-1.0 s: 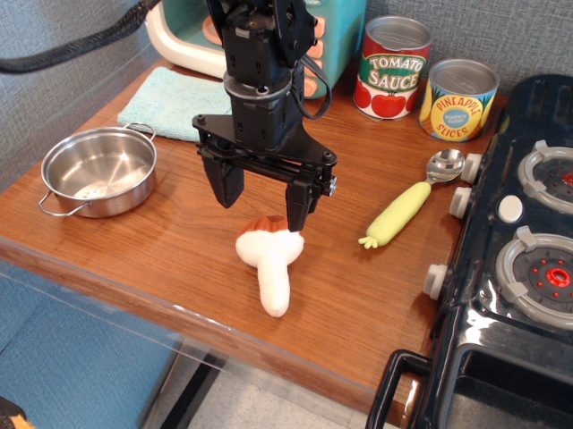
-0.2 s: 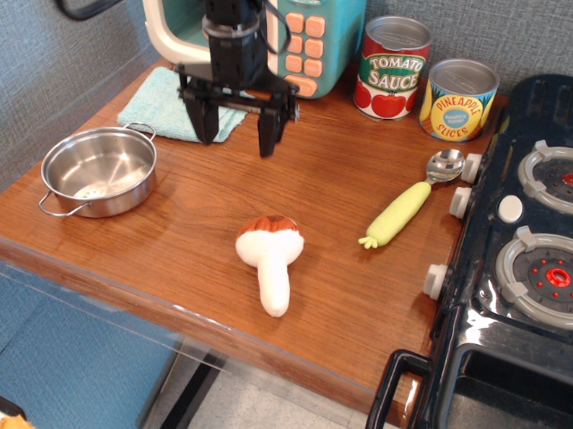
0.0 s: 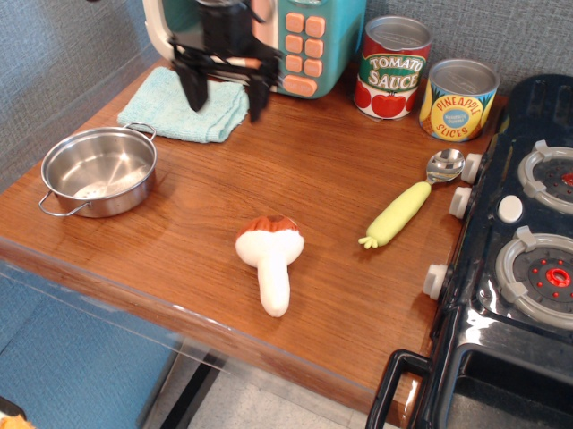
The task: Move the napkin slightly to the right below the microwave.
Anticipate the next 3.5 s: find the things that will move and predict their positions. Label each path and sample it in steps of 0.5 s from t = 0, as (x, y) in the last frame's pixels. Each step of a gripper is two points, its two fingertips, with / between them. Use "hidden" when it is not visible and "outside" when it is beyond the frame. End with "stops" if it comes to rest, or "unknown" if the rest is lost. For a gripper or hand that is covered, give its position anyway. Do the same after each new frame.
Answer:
light blue napkin: (185, 106) (185, 106) (185, 106) (187, 109) (222, 121) (303, 136) (320, 139) (320, 139)
black robot gripper: (197, 110)/(254, 121) (144, 91)/(199, 102) (141, 104)/(192, 114) (146, 114)/(195, 123) (181, 126)/(229, 138) (299, 142)/(352, 161) (329, 148)/(383, 169) (326, 101)/(386, 116)

